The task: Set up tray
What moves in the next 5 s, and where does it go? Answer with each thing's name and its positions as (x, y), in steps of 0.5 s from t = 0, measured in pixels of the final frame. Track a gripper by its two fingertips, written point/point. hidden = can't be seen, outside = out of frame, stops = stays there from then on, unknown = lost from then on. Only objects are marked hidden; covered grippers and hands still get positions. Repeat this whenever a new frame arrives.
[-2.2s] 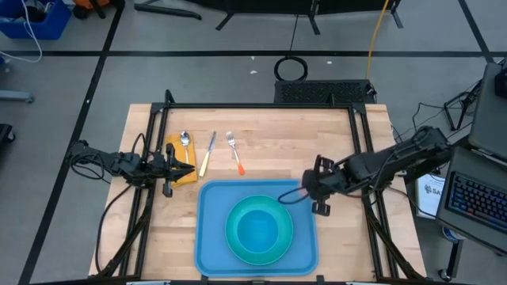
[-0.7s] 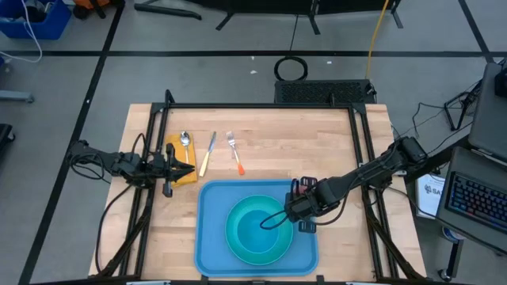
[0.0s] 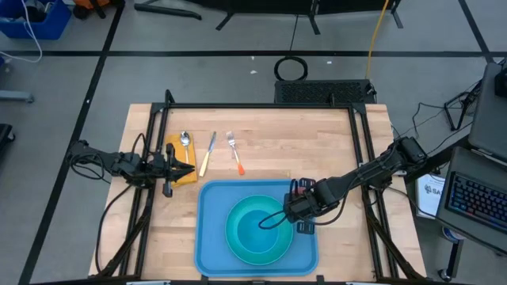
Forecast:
robot's left gripper: (195, 167)/(195, 169) (195, 167)/(195, 169) (195, 167)/(195, 169) (193, 163)/(193, 165) (193, 149)/(193, 151) (199, 150)/(200, 152) (198, 153)/(200, 154) (191, 171)/(193, 172) (197, 174)/(199, 175) (195, 175)/(200, 178) (191, 176)/(198, 181)
robot's right gripper: (300, 210)/(300, 208) (300, 211)/(301, 205) (296, 203)/(296, 196) (279, 186)/(279, 180) (271, 169)/(272, 162) (286, 156)/(288, 149) stops

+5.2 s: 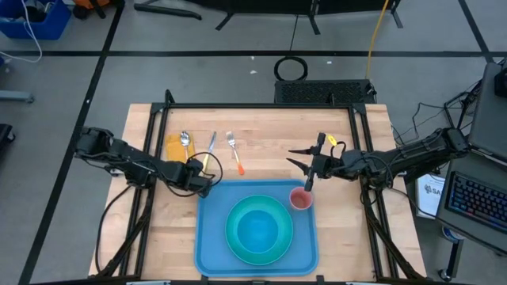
yellow napkin: (181, 159) (181, 159) (181, 159) (183, 161) (185, 164) (185, 166) (186, 169) (186, 171) (186, 174) (191, 182) (201, 195)
orange-handled spoon: (187, 153) (187, 153) (187, 154) (188, 156) (190, 160) (190, 161) (189, 165) (187, 167) (187, 172) (189, 183) (192, 182)
robot's left gripper: (190, 176)/(197, 181) (192, 175)/(196, 178) (195, 178)/(196, 178) (194, 178)/(194, 179) (196, 176)/(196, 176) (191, 173)/(191, 173) (188, 169)/(188, 169) (187, 168)/(187, 168) (192, 170)/(192, 170) (193, 176)/(193, 176) (202, 190)/(202, 190)

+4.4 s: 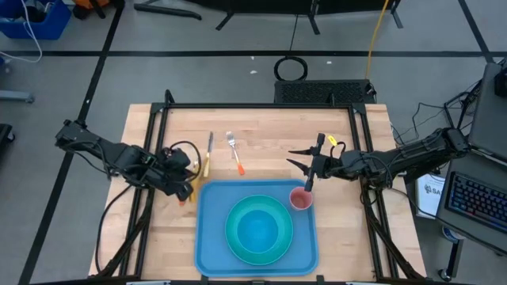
yellow napkin: (189, 180) (199, 192) (211, 203) (215, 209) (218, 215) (220, 220) (221, 222) (222, 222) (222, 221) (220, 221) (217, 221)
robot's left gripper: (194, 173)/(194, 173) (201, 188)/(201, 188) (205, 208)/(205, 208) (212, 221)/(212, 222) (216, 228)/(216, 229) (217, 225)/(217, 228) (214, 215)/(214, 217) (217, 219)/(217, 219) (214, 217)/(214, 218) (209, 214)/(209, 214) (213, 218)/(213, 218)

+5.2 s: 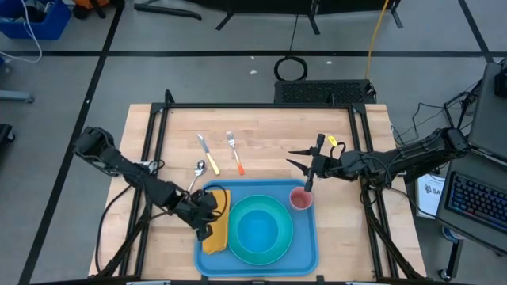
robot's left gripper: (217, 219)/(217, 219) (218, 220)/(218, 220) (214, 209)/(214, 210) (217, 218)/(218, 218) (224, 225)/(224, 225) (224, 224)/(224, 225) (224, 228)/(224, 228) (227, 222)/(227, 223) (230, 223)/(230, 224) (224, 226)/(224, 226) (226, 228)/(226, 229)

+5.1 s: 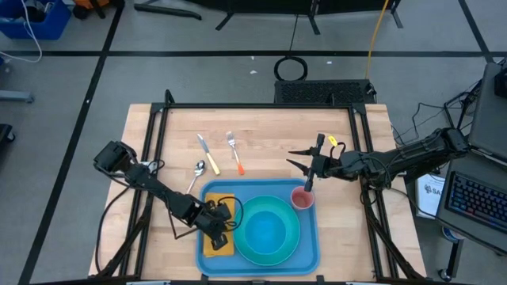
robot's left gripper: (227, 229)/(227, 229) (228, 225)/(229, 225) (228, 226)/(228, 228) (232, 214)/(232, 216) (229, 204)/(230, 206) (234, 234)/(234, 235) (226, 241)/(225, 242) (217, 246)/(217, 247) stops
robot's right gripper: (286, 159)/(288, 152) (286, 159)/(288, 152) (286, 159)/(288, 152) (286, 158)/(288, 152) (279, 155)/(281, 149) (253, 142)/(255, 137) (240, 133)/(242, 130) (240, 137)/(244, 133) (231, 145)/(235, 140) (230, 150)/(234, 145) (231, 152)/(236, 148)

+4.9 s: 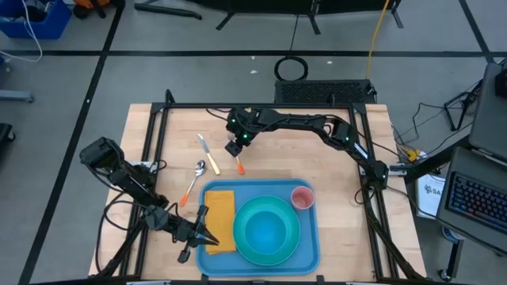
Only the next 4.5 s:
orange-handled fork: (235, 154) (235, 154) (235, 154) (235, 154) (235, 153) (234, 153) (236, 155) (238, 158) (233, 158) (236, 169)
robot's left gripper: (219, 243)/(218, 245) (219, 243)/(218, 245) (219, 243)/(218, 245) (219, 243)/(218, 245) (219, 243)/(218, 245) (219, 243)/(219, 245) (219, 243)/(219, 245) (222, 233)/(222, 235) (223, 226)/(223, 228) (228, 214)/(228, 216)
robot's right gripper: (230, 152)/(235, 147) (233, 156)/(238, 152) (234, 158)/(238, 153) (236, 158)/(240, 153) (239, 159)/(240, 157) (239, 159)/(239, 158) (235, 155)/(235, 155) (236, 160)/(236, 160) (229, 153)/(229, 153) (236, 170)/(236, 170)

